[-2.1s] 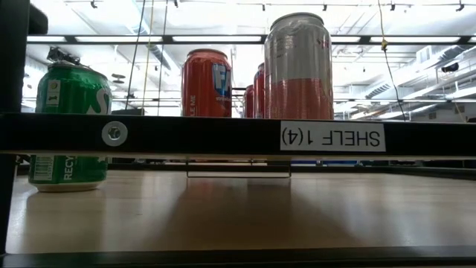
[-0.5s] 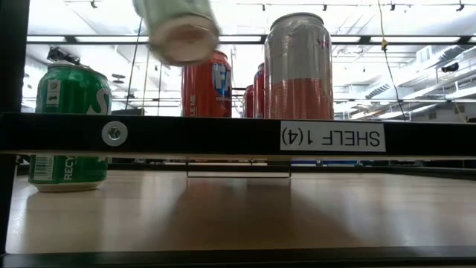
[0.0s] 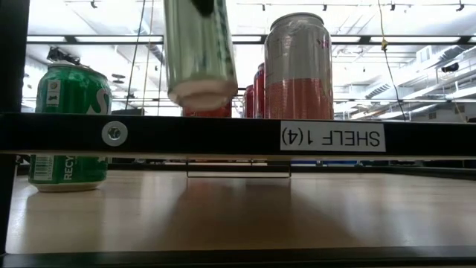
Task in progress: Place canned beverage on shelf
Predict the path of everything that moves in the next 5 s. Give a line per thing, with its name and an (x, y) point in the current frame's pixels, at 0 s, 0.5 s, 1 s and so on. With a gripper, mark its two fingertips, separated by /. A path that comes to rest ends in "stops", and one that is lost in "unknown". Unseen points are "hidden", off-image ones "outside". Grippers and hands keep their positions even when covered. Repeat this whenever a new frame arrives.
light green Sanzo can: (199, 43) (197, 55) (195, 66) (193, 73) (193, 73) (194, 73) (194, 73) (205, 71) (196, 73) stops
robot's left gripper: (208, 54)/(207, 12) (206, 74)/(197, 39) (212, 81)/(195, 53) (210, 81)/(189, 42) (187, 85)/(160, 50) (213, 82)/(191, 49) (222, 79)/(204, 46) (231, 73)/(218, 41) (224, 76)/(210, 46) (225, 79)/(211, 47) (241, 52)/(232, 7)

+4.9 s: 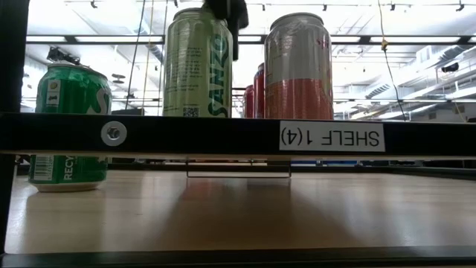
robot's left gripper: (234, 62)/(223, 23) (220, 24)/outside (198, 32)/(187, 10) (184, 79)/(170, 73) (198, 80)/(190, 77) (179, 58)/(174, 48) (214, 0)/outside outside (132, 29)/outside (118, 64)/(91, 38) (110, 90)/(91, 72)

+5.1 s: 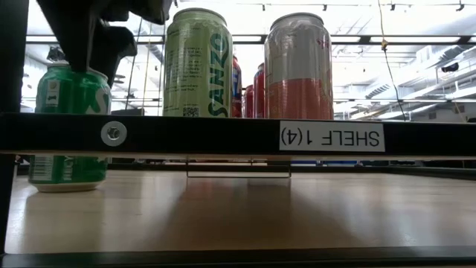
green Sprite can: (71, 127) (64, 127) (64, 97) (68, 48) (88, 18) (117, 1) (162, 10) (165, 28) (163, 36) (158, 41) (158, 43)
robot's left gripper: (106, 95)/(82, 74) (88, 120)/(56, 104) (90, 119)/(54, 105) (83, 79)/(39, 29) outside outside (192, 3)/outside (196, 26)/outside (191, 38)/outside (193, 42)/outside (202, 24)/outside

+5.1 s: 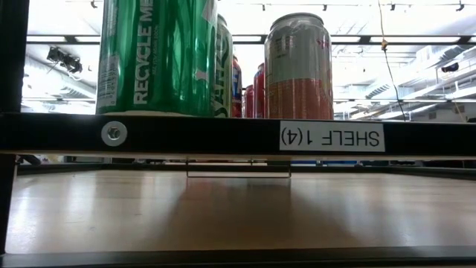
green Sprite can: (158, 43) (165, 43) (173, 42) (178, 41) (182, 38) (187, 36) (176, 42) stops
robot's left gripper: (202, 24)/outside (207, 17)/outside (215, 14)/outside (225, 6)/outside (221, 3)/outside (225, 13)/outside (226, 11)/outside (235, 21)/outside outside outside (209, 5)/outside
robot's right gripper: outside outside outside outside outside outside outside outside outside outside/(333, 4) (281, 23)/(286, 39)

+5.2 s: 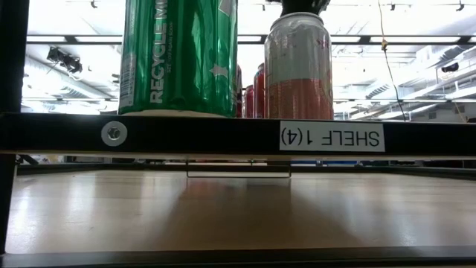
red cola can: (258, 117) (258, 117) (259, 117) (260, 117) hidden hidden hidden (366, 44) (399, 25) (385, 28) (361, 41)
robot's left gripper: (200, 6)/outside (191, 4)/outside (191, 10)/outside (191, 10)/outside (191, 10)/outside (190, 11)/outside (191, 13)/outside (192, 22)/(205, 2) outside outside outside
robot's right gripper: (272, 45)/(273, 59) (256, 74)/(256, 81) (252, 86)/(251, 92) (257, 92)/(256, 98) (262, 95)/(261, 100) (272, 82)/(272, 89) (304, 55)/(299, 68) (360, 6)/(339, 37) outside outside/(331, 10) outside/(323, 29)

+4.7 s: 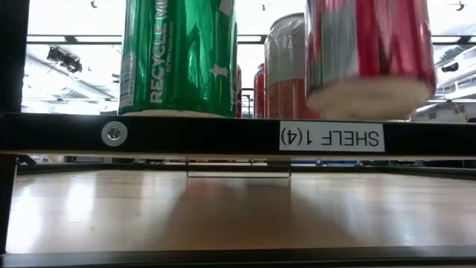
red cola can: (367, 34) (357, 46) (363, 45) stops
robot's left gripper: outside outside outside outside outside outside (154, 27)/outside (146, 46)/(146, 30) (140, 66)/(139, 53) (126, 106)/(124, 96) (126, 106)/(124, 96)
robot's right gripper: outside/(327, 14) outside/(327, 29) outside/(331, 33) outside outside outside/(359, 10) outside/(378, 36) (399, 23)/(393, 61) (379, 68)/(387, 100) (388, 67)/(385, 103) (392, 58)/(386, 97)

